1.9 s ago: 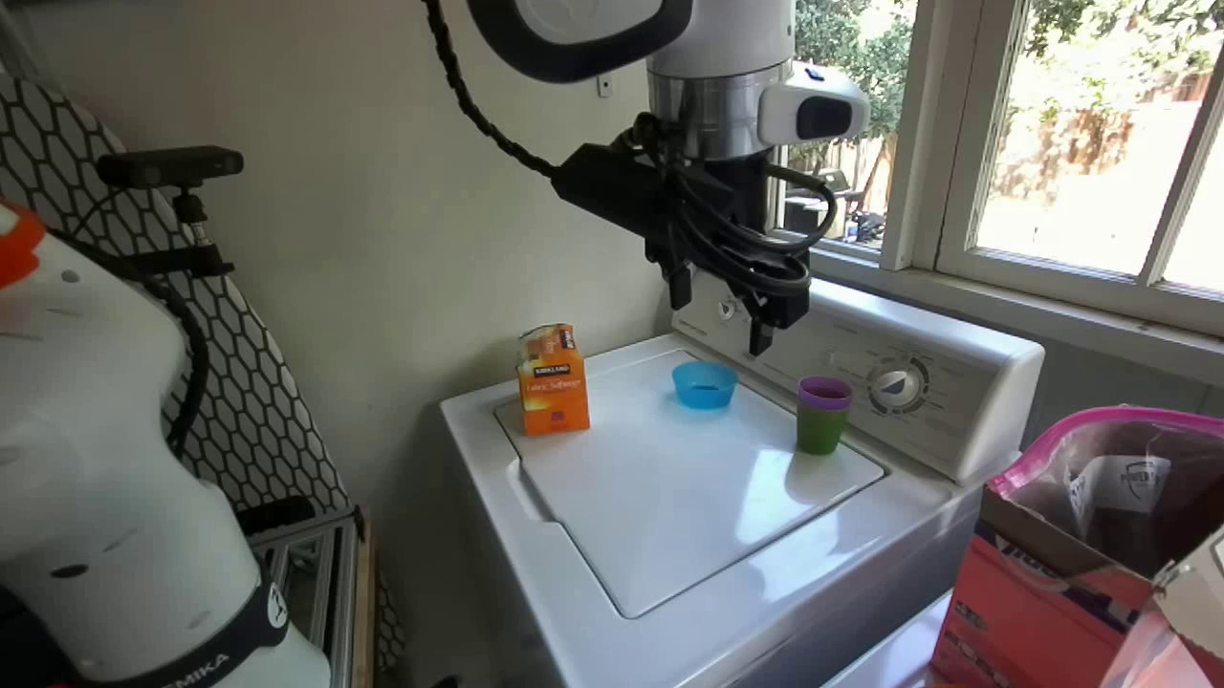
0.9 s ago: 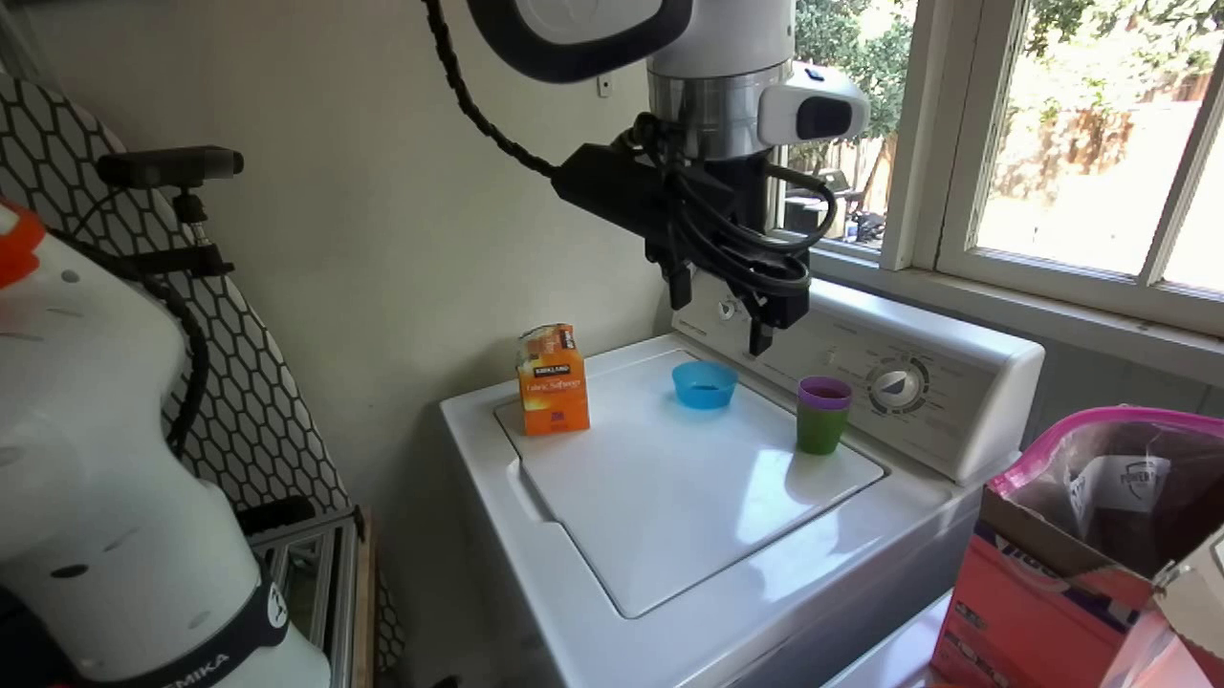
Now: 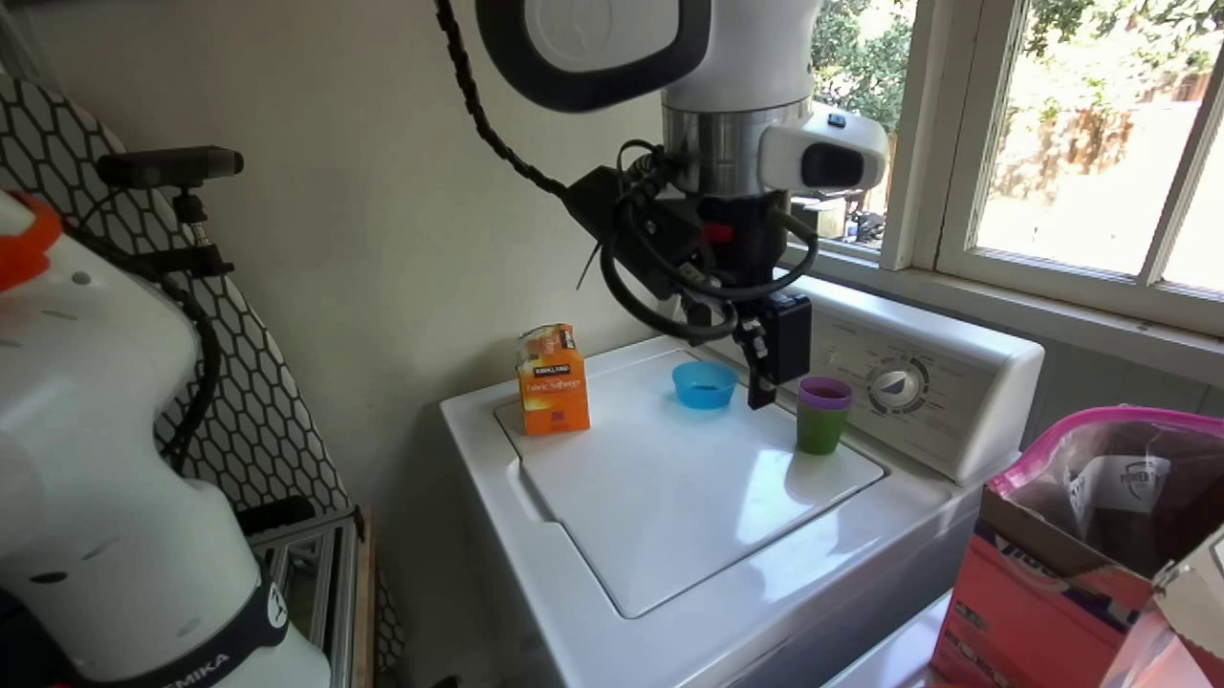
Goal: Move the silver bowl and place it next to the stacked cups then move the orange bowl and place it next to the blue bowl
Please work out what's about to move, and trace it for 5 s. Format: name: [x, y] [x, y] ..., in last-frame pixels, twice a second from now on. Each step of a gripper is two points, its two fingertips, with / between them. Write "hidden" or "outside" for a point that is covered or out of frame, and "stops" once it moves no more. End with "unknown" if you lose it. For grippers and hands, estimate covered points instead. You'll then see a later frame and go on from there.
gripper: [759, 404]/[701, 348] [773, 530]/[711, 457] outside/[697, 593] outside outside/[734, 660] [818, 515]/[739, 468] [819, 524]/[740, 476] [844, 581]/[756, 525] outside/[766, 659] outside/[769, 675] outside

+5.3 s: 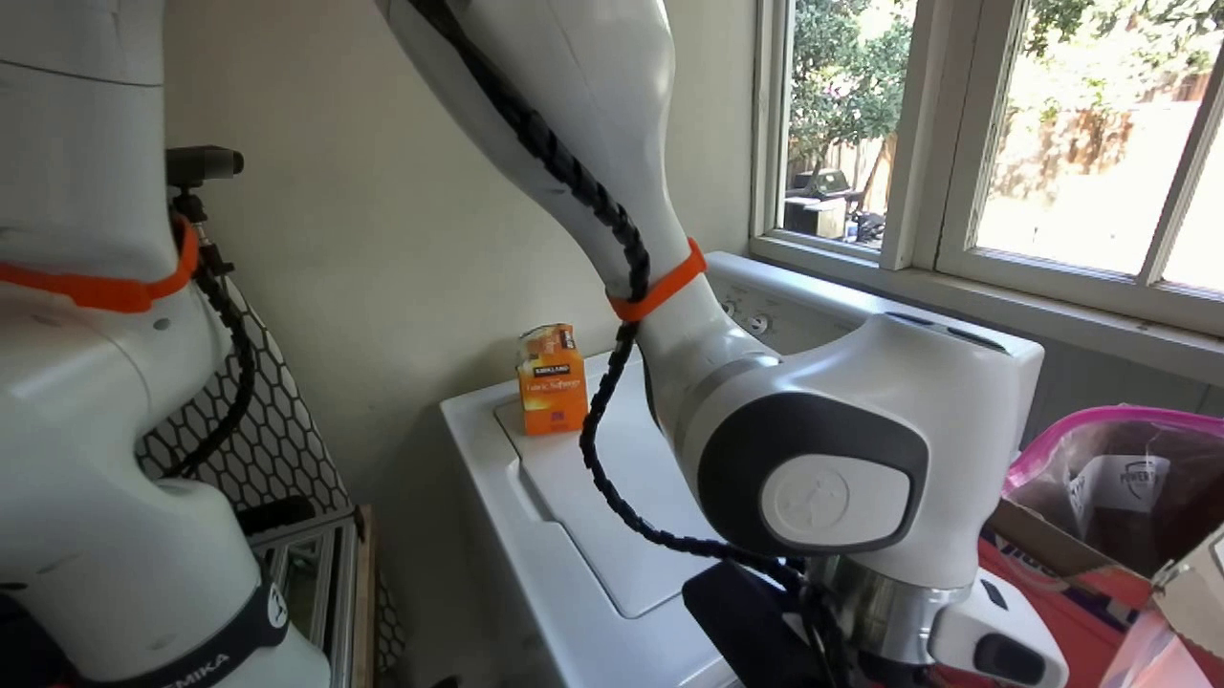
silver bowl: hidden hidden hidden hidden [845, 678] [849, 640] [818, 491] [791, 434] [805, 440] [781, 449] [759, 456]
gripper: outside outside outside outside [768, 675]/[762, 671] [771, 661]/[766, 658] [758, 502]/[753, 503] [744, 451]/[740, 453] [759, 460]/[755, 461] [741, 454]/[738, 455] [721, 474]/[718, 476]

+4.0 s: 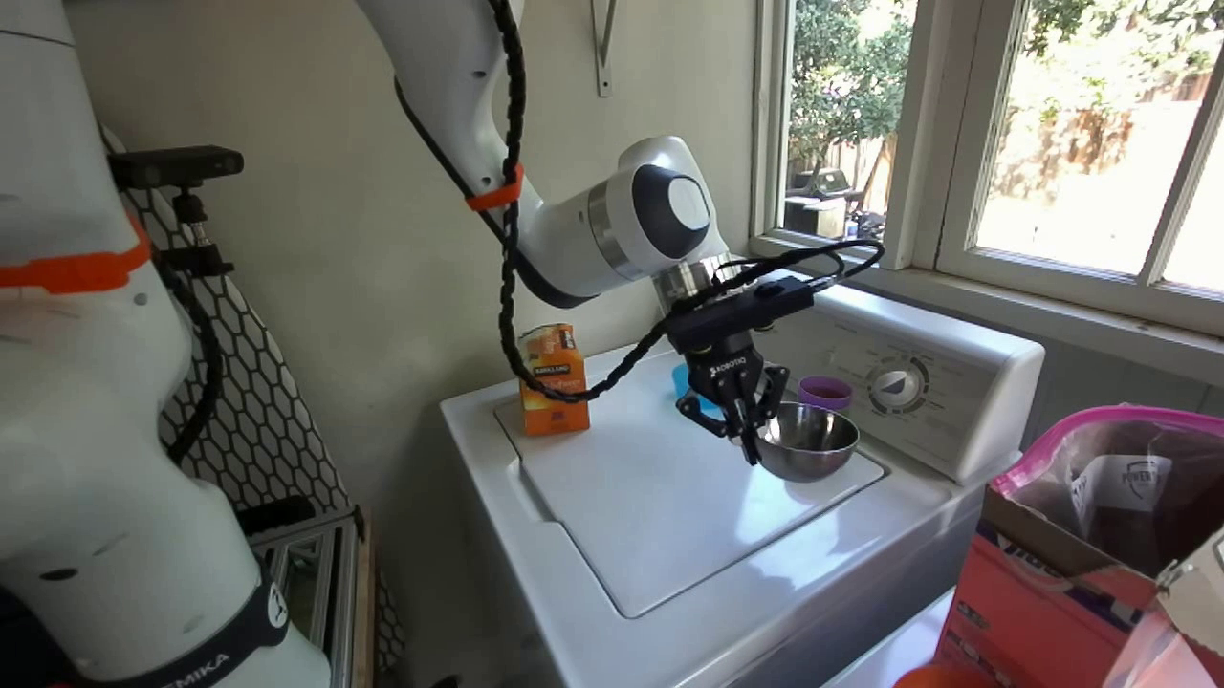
silver bowl: [805, 440] [781, 449] [759, 456] [758, 452] [758, 450] [761, 452] [763, 453] [763, 453] [763, 453] [763, 453] hidden
gripper: [759, 460]/[755, 461] [741, 454]/[738, 455] [721, 474]/[718, 476] [722, 461]/[719, 463] [730, 466]/[727, 467] [738, 463]/[722, 472] [751, 448]/[708, 474] [750, 457]/[687, 480] [741, 494]/[667, 506] [749, 534]/[672, 527] [775, 650]/[696, 596]

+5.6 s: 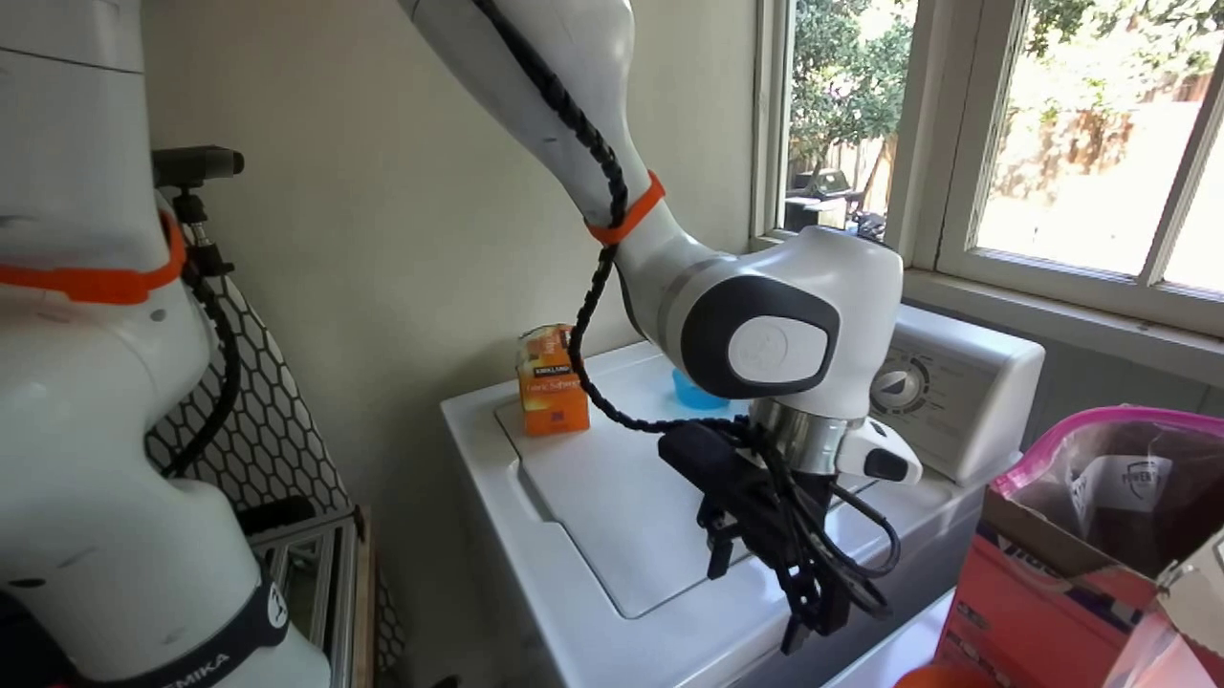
orange bowl with pink spoon: [945, 682] [945, 682] [945, 682] hidden hidden hidden [882, 634] [859, 581] [851, 534] [813, 443] [765, 392]
gripper: [786, 646]/[716, 580] outside/[812, 663] outside/[841, 681] outside outside outside [808, 618]/[805, 617] [793, 560]/[790, 559] [795, 523]/[792, 523] [763, 441]/[761, 441] [726, 403]/[724, 404]

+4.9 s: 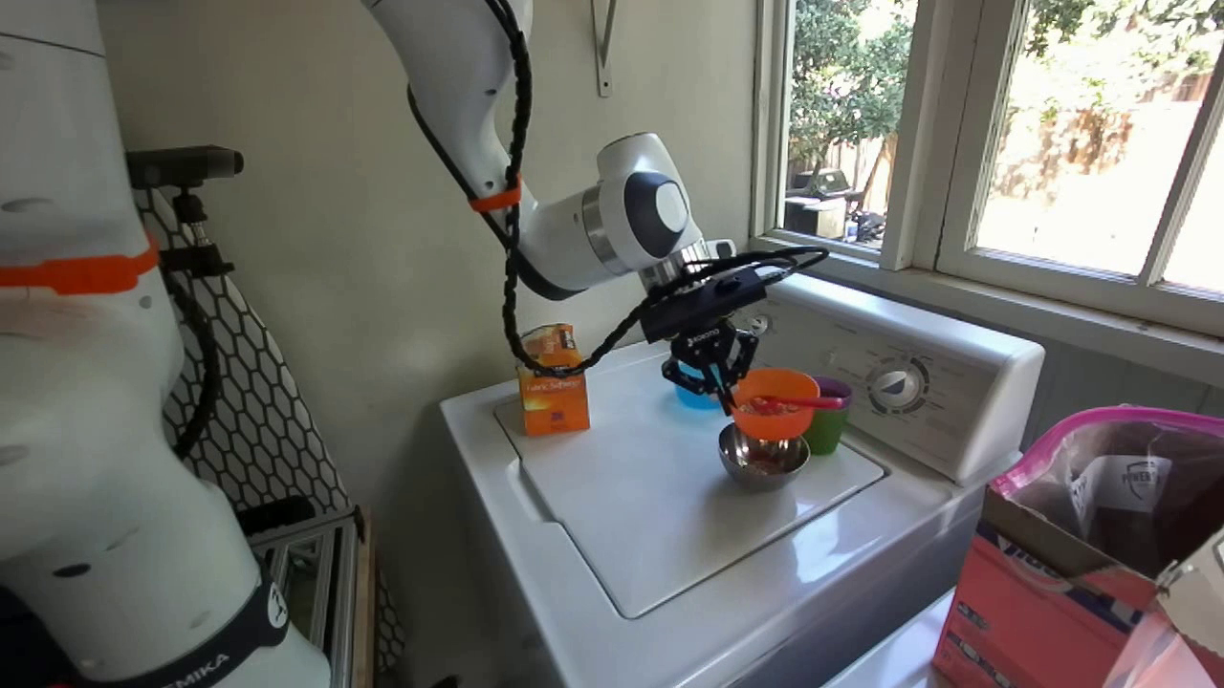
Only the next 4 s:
orange bowl with pink spoon: [775, 403] [739, 360] [718, 344] [681, 353] [658, 383] [661, 411] [664, 420] stops
gripper: [733, 411]/[731, 412] [702, 370]/[700, 371] [681, 353]/[680, 354] [653, 362]/[651, 363] [626, 392]/[624, 393] [633, 419]/[631, 420] [647, 414]/[623, 425] [654, 378]/[604, 402] [633, 399]/[579, 419]

